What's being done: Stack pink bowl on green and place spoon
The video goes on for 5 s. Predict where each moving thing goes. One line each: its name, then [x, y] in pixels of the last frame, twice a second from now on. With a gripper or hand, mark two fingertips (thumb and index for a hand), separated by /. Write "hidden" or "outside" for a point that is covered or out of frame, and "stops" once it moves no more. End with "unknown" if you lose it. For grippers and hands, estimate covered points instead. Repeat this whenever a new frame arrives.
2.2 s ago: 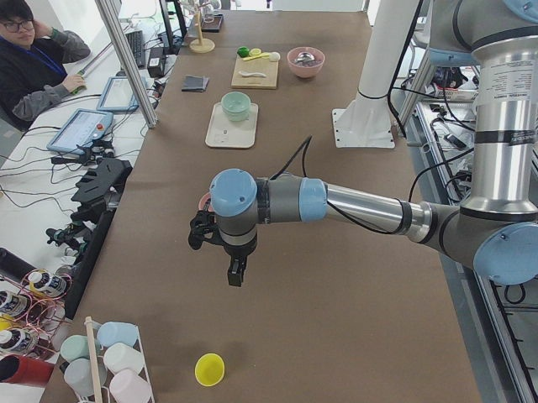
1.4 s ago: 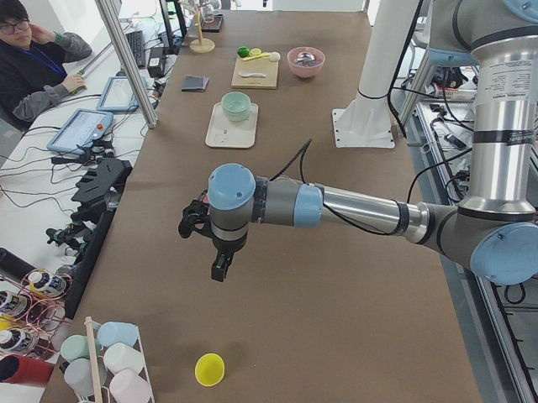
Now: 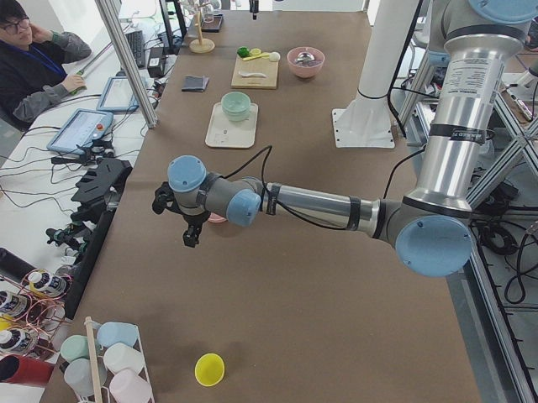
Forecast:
small pink bowl: [215, 207] [215, 207] [215, 207] [214, 203] [212, 193] [211, 181] [219, 150] [227, 119] [234, 94] [235, 96] [235, 98]
robot's left gripper: [196, 242]/[206, 216] [205, 228]/[213, 206] [210, 232]/[217, 213] [215, 225]/[219, 214] [214, 216]/[215, 215] [207, 199]/[207, 198] [207, 157]/[207, 156] [232, 115]/[232, 114] [235, 106]/[235, 105] stops

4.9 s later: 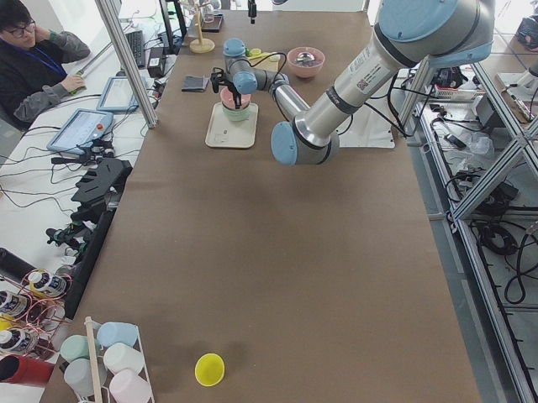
robot's left gripper: [237, 109]/[237, 108] [234, 111]/[234, 111] [237, 112]/[237, 111] [238, 111]/[238, 111] [237, 112]/[237, 107] [232, 116]/[232, 100] [215, 146]/[218, 127] [196, 204]/[206, 182] [192, 253]/[204, 227] [194, 260]/[206, 233] [195, 260]/[206, 234]
robot's right gripper: [251, 23]/[249, 16] [251, 23]/[249, 16] [251, 23]/[249, 16] [251, 23]/[249, 16] [251, 23]/[249, 16] [250, 23]/[247, 17] [246, 32]/[245, 25] [245, 53]/[248, 46] [250, 70]/[253, 62] [255, 76]/[256, 71] [256, 76]/[257, 72]

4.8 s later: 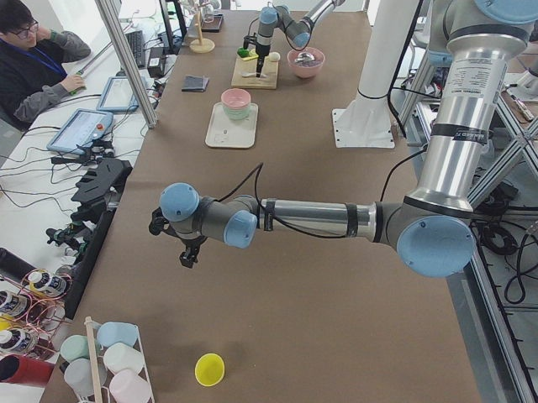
white spoon: [251, 74] [251, 74] [247, 73] [238, 72] [231, 73] [231, 85] [231, 97] [235, 94] [237, 95] [240, 97] [244, 99]
hand on the left: [38, 35]/[33, 24] [37, 33]/[32, 21] [37, 33]/[31, 21] [37, 35]/[32, 23] [37, 37]/[32, 24] [36, 36]/[31, 23] [35, 35]/[30, 22] [34, 35]/[29, 23] [35, 33]/[29, 20] [38, 27]/[33, 17] [40, 21]/[37, 13]
robot's left gripper: [195, 260]/[206, 234] [195, 261]/[207, 234] [195, 261]/[207, 234] [195, 262]/[207, 235] [197, 264]/[209, 237] [199, 265]/[210, 238] [201, 268]/[211, 241] [200, 267]/[210, 240] [199, 266]/[210, 239] [199, 266]/[210, 239] [205, 274]/[215, 246]
robot's right gripper: [255, 77]/[257, 71] [256, 77]/[257, 72] [255, 75]/[256, 74] [243, 74]/[244, 72] [234, 74]/[235, 72] [232, 92]/[233, 91] [236, 102]/[237, 100] [241, 97]/[242, 95] [241, 98]/[243, 96] [241, 102]/[243, 96] [234, 98]/[240, 86]

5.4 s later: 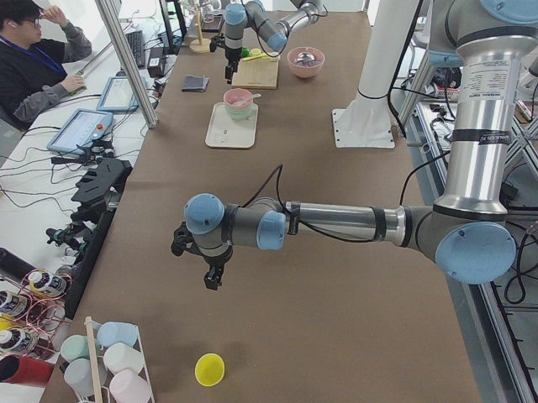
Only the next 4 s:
robot's left gripper: [218, 283]/[228, 254] [227, 284]/[240, 254] [229, 292]/[241, 262] [226, 291]/[238, 261] stops
robot's right gripper: [227, 83]/[232, 72] [222, 52]/[226, 43] [238, 20]/[239, 12] outside outside outside [271, 1]/outside stops

